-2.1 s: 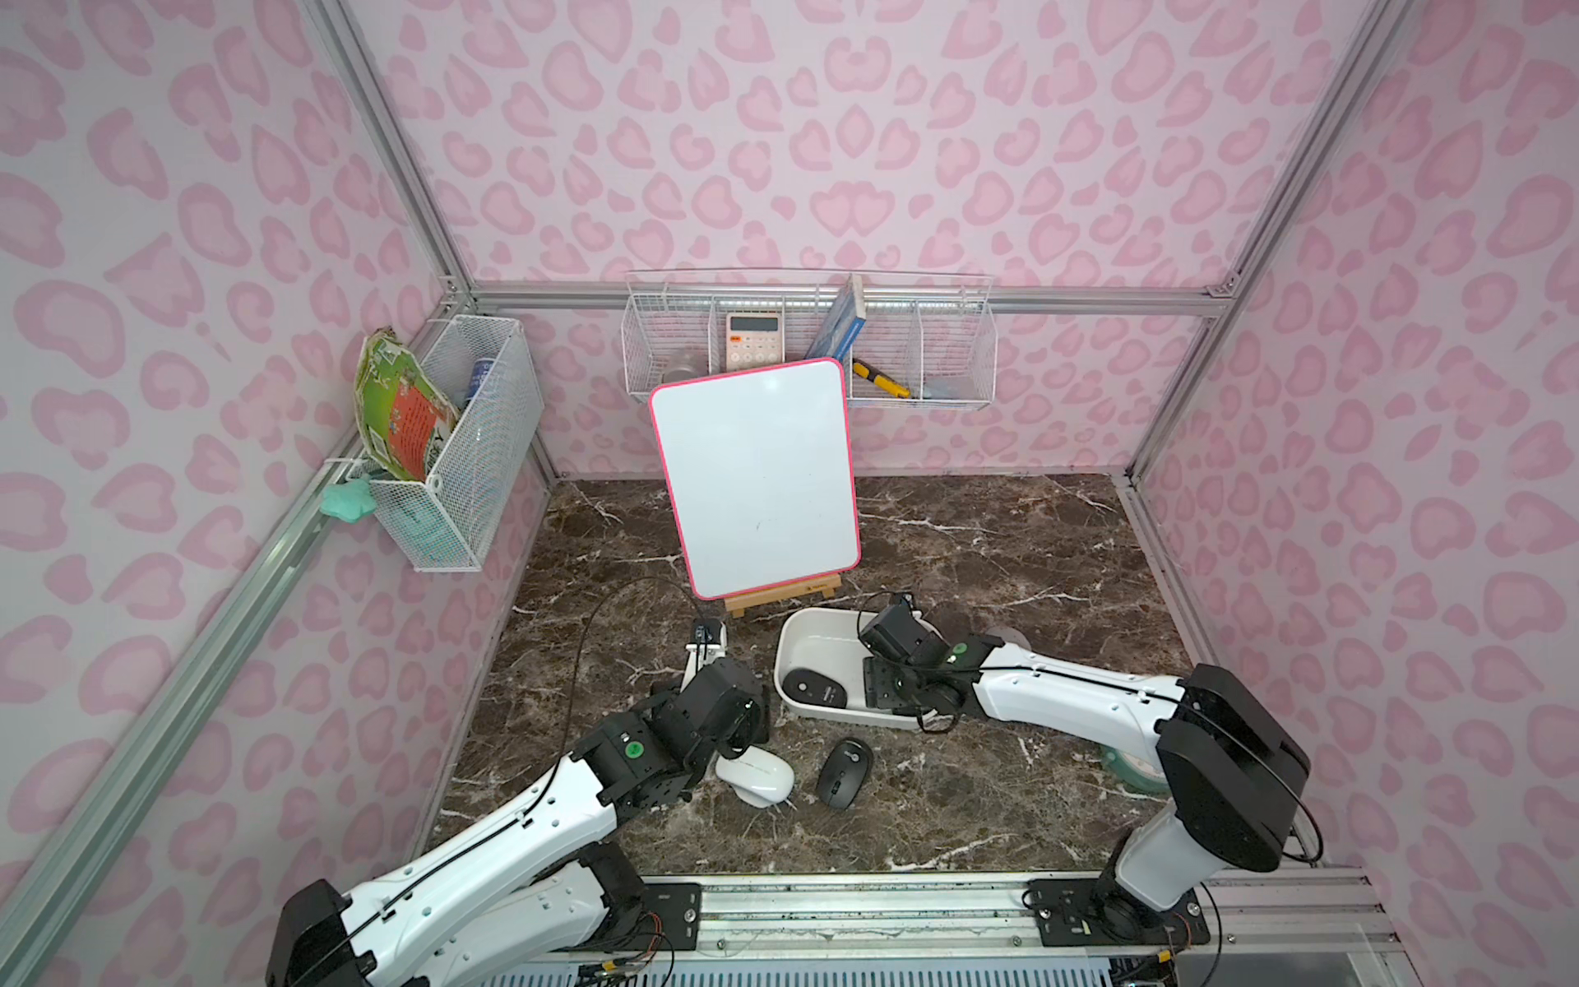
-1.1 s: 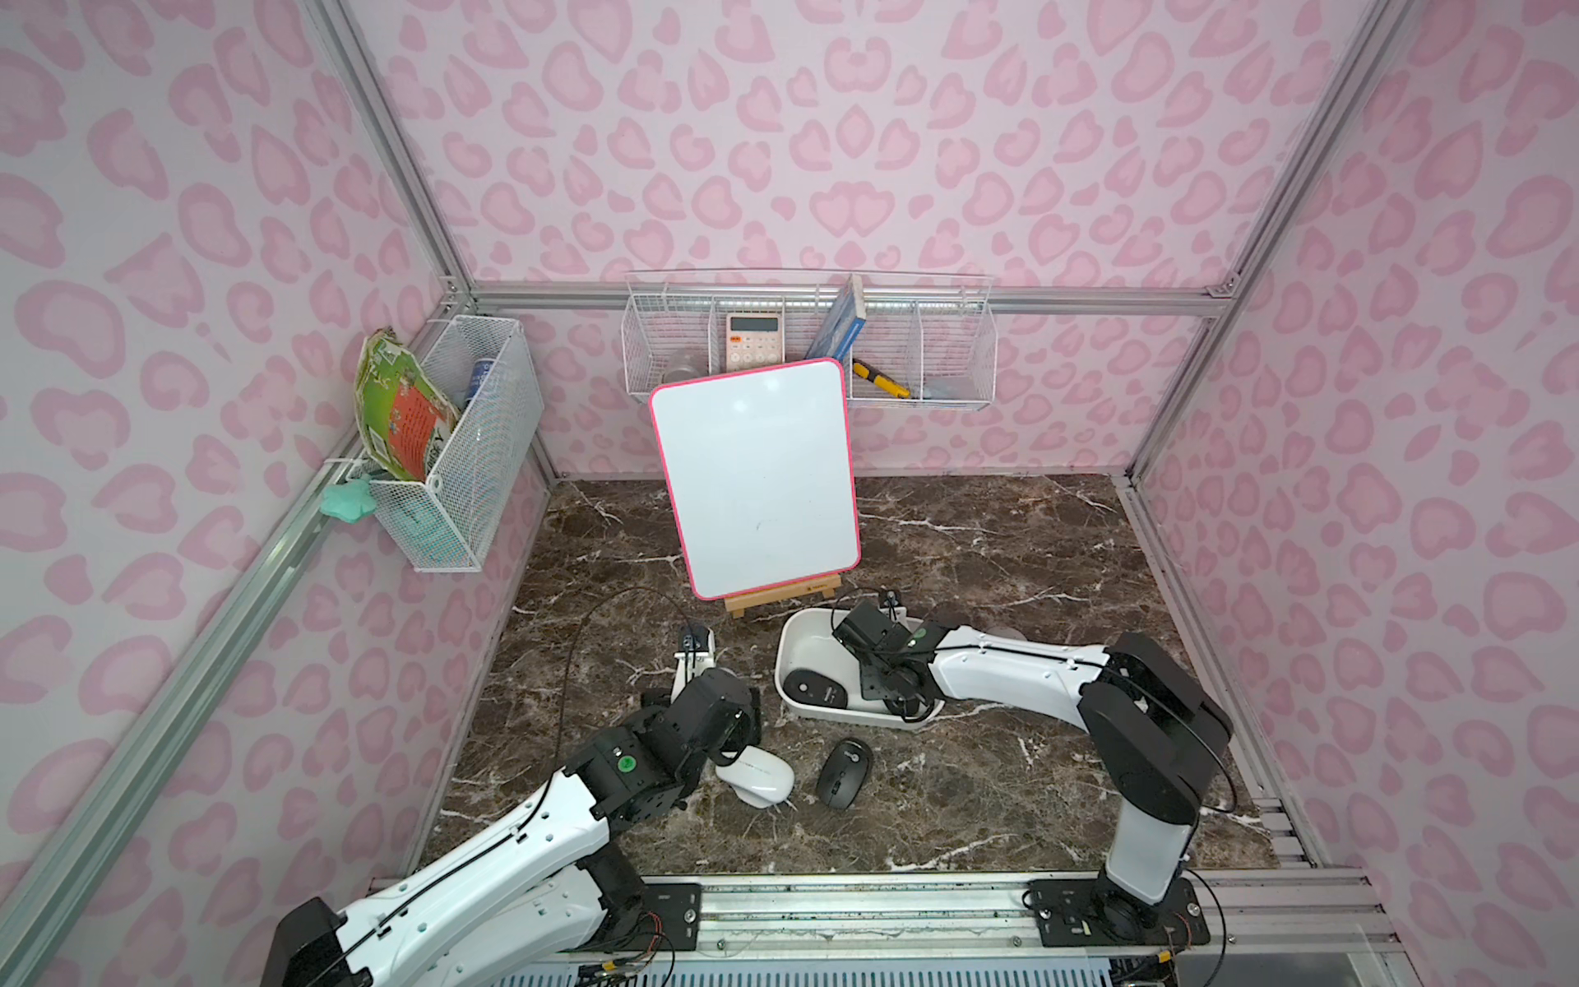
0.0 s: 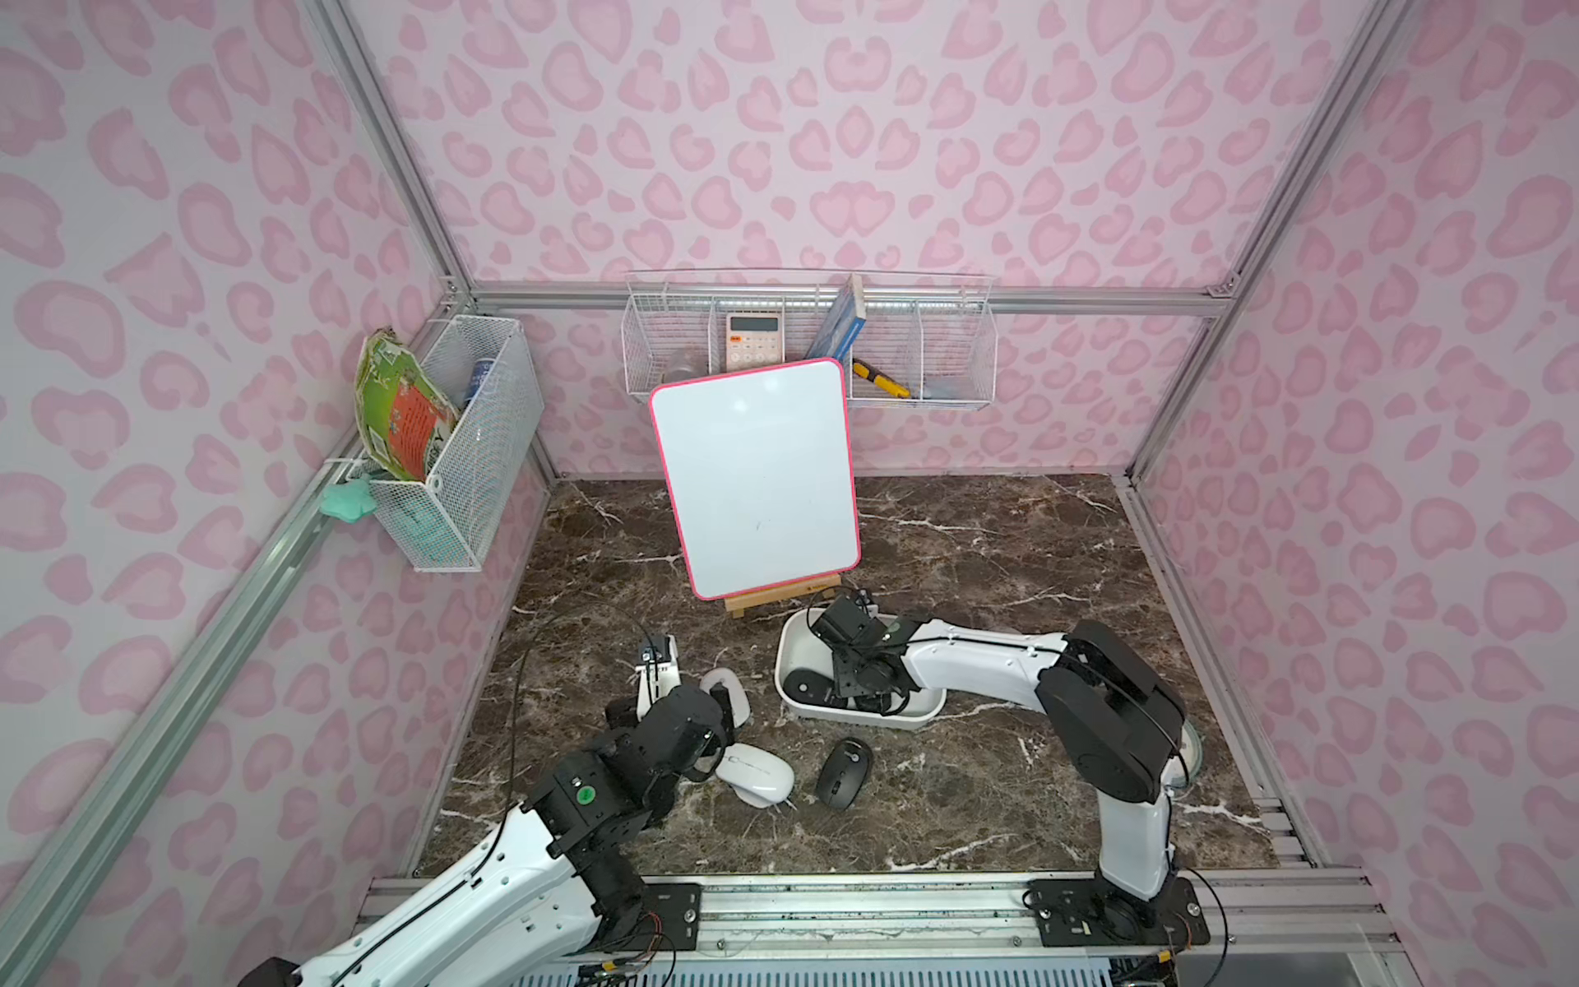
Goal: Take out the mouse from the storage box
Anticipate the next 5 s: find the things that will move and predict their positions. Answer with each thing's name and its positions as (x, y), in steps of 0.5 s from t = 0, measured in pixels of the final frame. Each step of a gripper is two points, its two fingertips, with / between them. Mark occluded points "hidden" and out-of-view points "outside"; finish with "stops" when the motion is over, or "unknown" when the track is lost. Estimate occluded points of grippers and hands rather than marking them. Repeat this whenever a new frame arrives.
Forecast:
black mouse: (876, 688) (863, 676) (859, 667) (861, 669) (861, 675) (854, 676) (855, 674) (860, 665) (881, 656) (928, 668) (975, 701)
right gripper: (844, 688)/(873, 671) (841, 683)/(872, 664) (841, 677)/(871, 658) (836, 677)/(867, 658) (829, 683)/(861, 664) (830, 688)/(862, 669) (834, 685)/(867, 667) (843, 675)/(875, 658) (863, 666)/(896, 649) (910, 676)/(944, 662) (956, 705)/(992, 696)

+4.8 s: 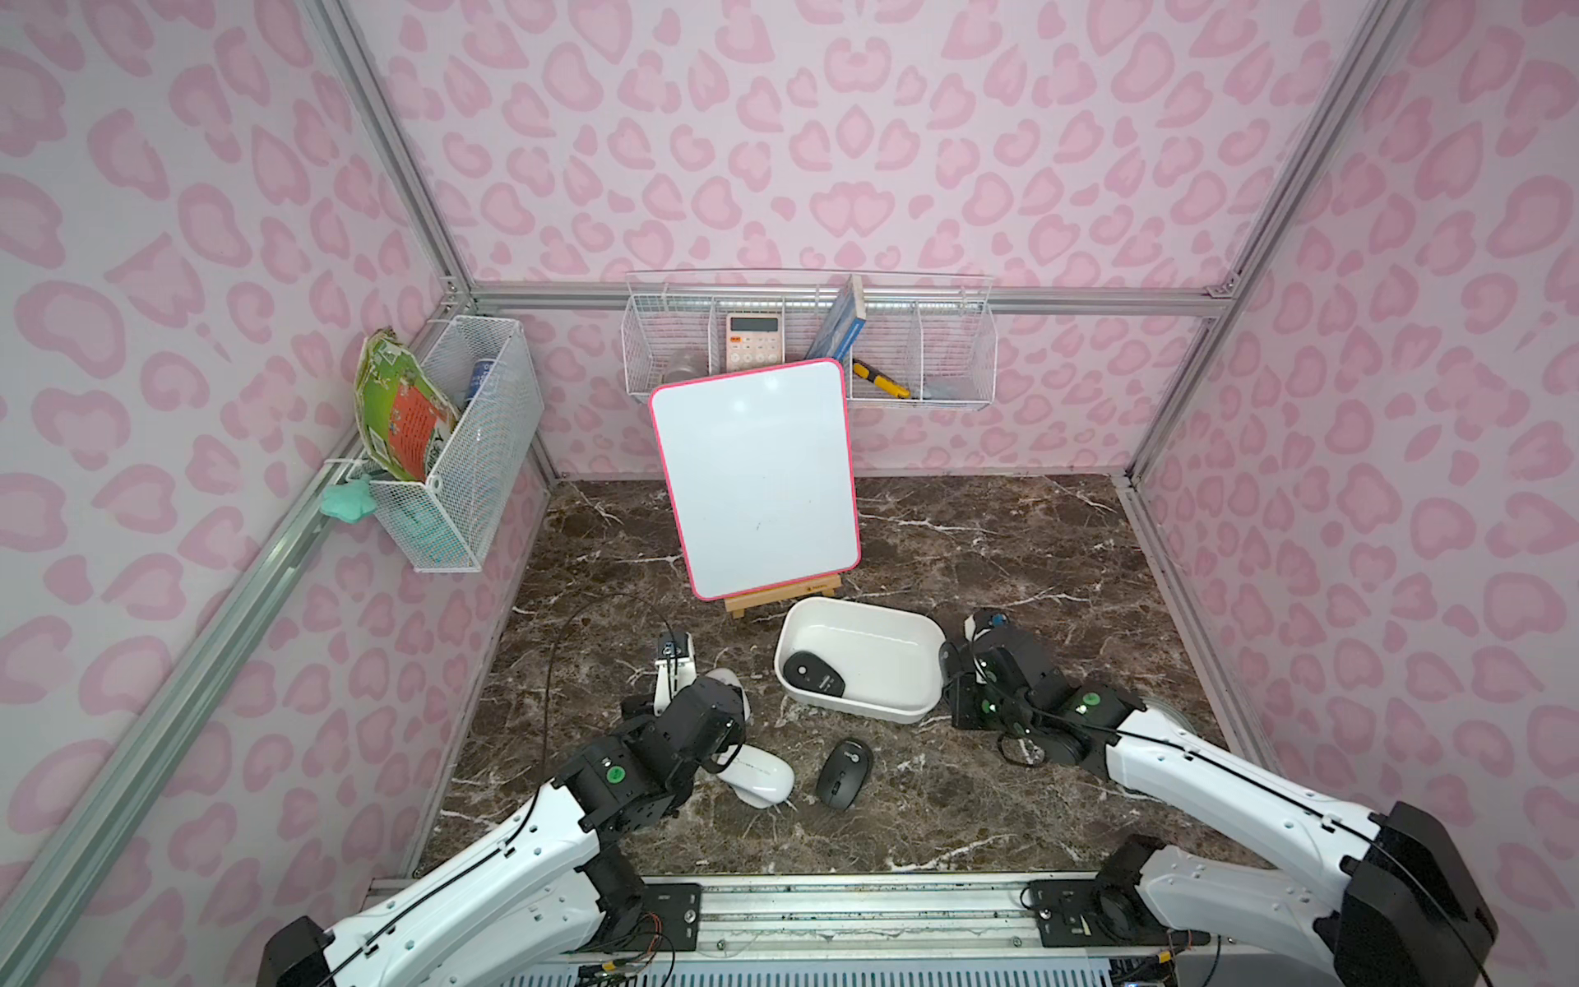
black mouse: (965, 686) (989, 723) stops
black mouse: (812, 674) (812, 674) (812, 674) (812, 674) (812, 674) (812, 674) (812, 674) (812, 674) (831, 662) (838, 659) (846, 655)
left gripper: (674, 698)/(738, 706) (686, 696)/(747, 711) (698, 693)/(757, 709) (711, 690)/(766, 707) (753, 666)/(802, 683) (742, 659)/(786, 678) (734, 658)/(778, 677) (725, 661)/(767, 678) stops
right gripper: (947, 691)/(982, 681) (970, 725)/(1007, 718) (970, 734)/(995, 714) (970, 742)/(984, 710) (977, 748)/(987, 701) (936, 705)/(929, 664) (882, 688)/(865, 651) (836, 686)/(821, 655) (836, 680)/(824, 646) (841, 679)/(828, 644) (846, 673)/(836, 640)

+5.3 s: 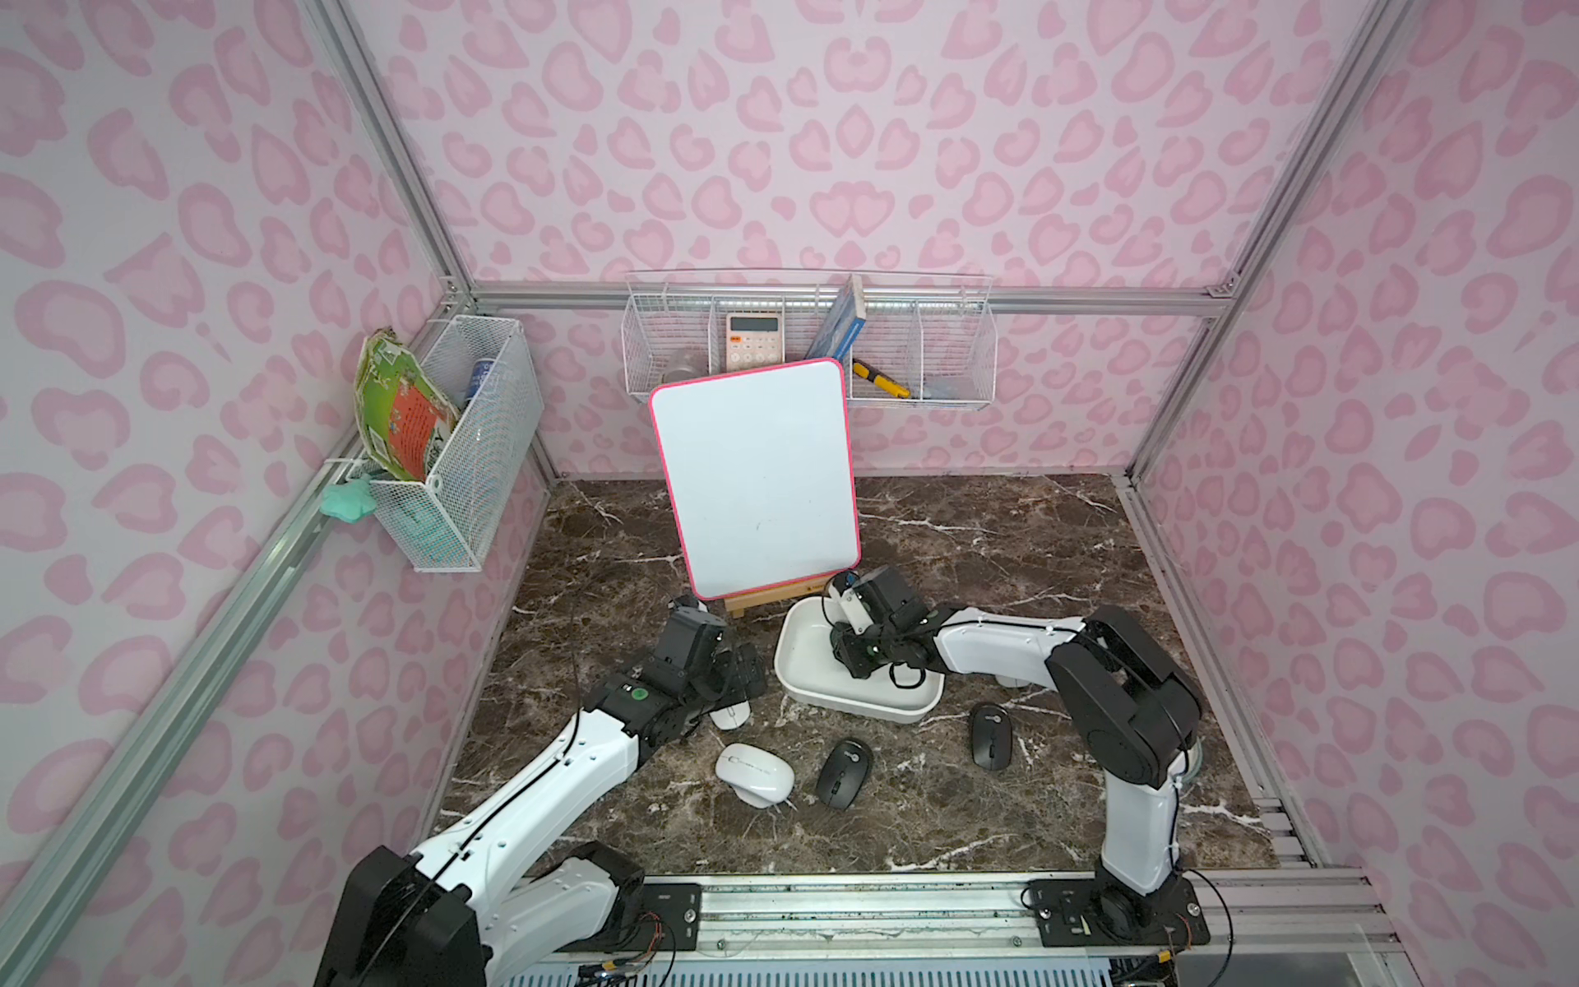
black mouse: (851, 651) (876, 653) (901, 654) (920, 728) (935, 787) hidden hidden hidden hidden (923, 797) (923, 797)
left gripper: (715, 664)/(757, 683) (709, 667)/(748, 683) (703, 671)/(738, 683) (695, 674)/(731, 682) (687, 677)/(724, 681) (682, 679)/(719, 681) (681, 679)/(718, 681) (681, 678)/(717, 681) (679, 677)/(716, 679) (673, 669)/(711, 672) (659, 652)/(701, 655)
right gripper: (849, 669)/(841, 637) (871, 670)/(867, 637) (893, 671)/(893, 637) (899, 733)/(907, 701) (897, 786)/(911, 756) (859, 797)/(869, 765) (824, 796)/(834, 764) (830, 791)/(840, 759) (851, 782)/(861, 752) (889, 766)/(895, 734) (954, 739)/(950, 699)

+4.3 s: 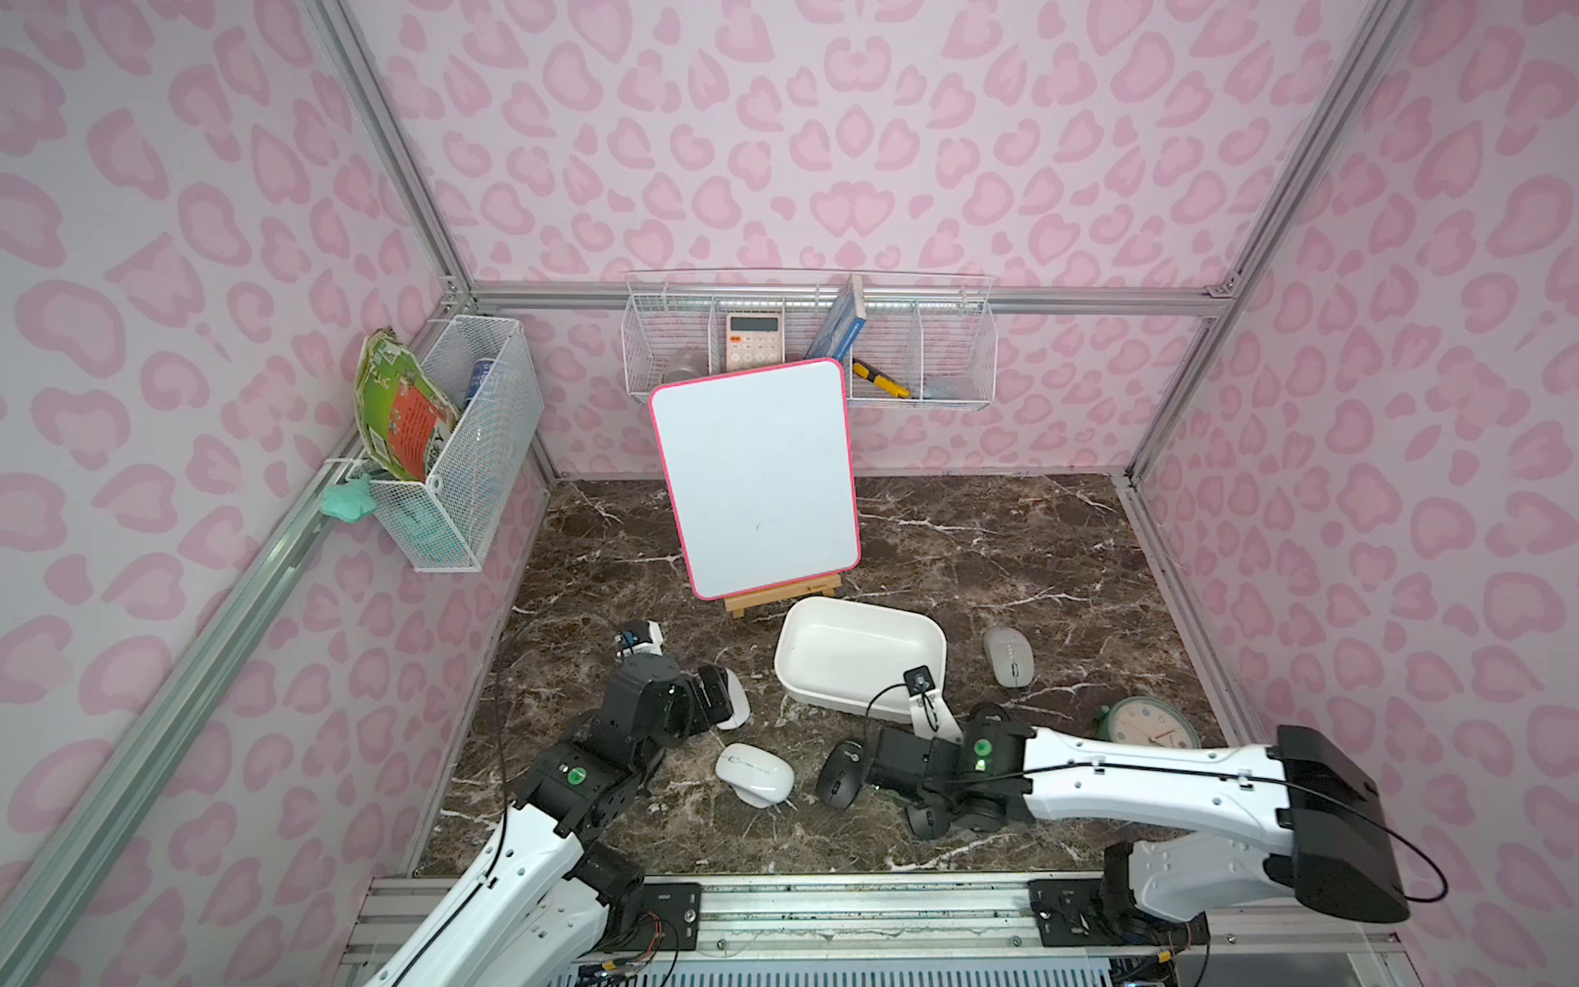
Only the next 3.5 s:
left gripper: (678, 676)/(715, 679) (664, 659)/(705, 661) (650, 642)/(695, 644) (628, 633)/(675, 635) (604, 632)/(651, 631) (601, 624)/(648, 617) stops
right gripper: (864, 777)/(873, 748) (928, 750)/(928, 713) (992, 722)/(983, 677) (1027, 681)/(1022, 634) (1021, 646)/(1033, 607) (1026, 650)/(1044, 623) (1040, 651)/(1058, 631) (1039, 649)/(1056, 629)

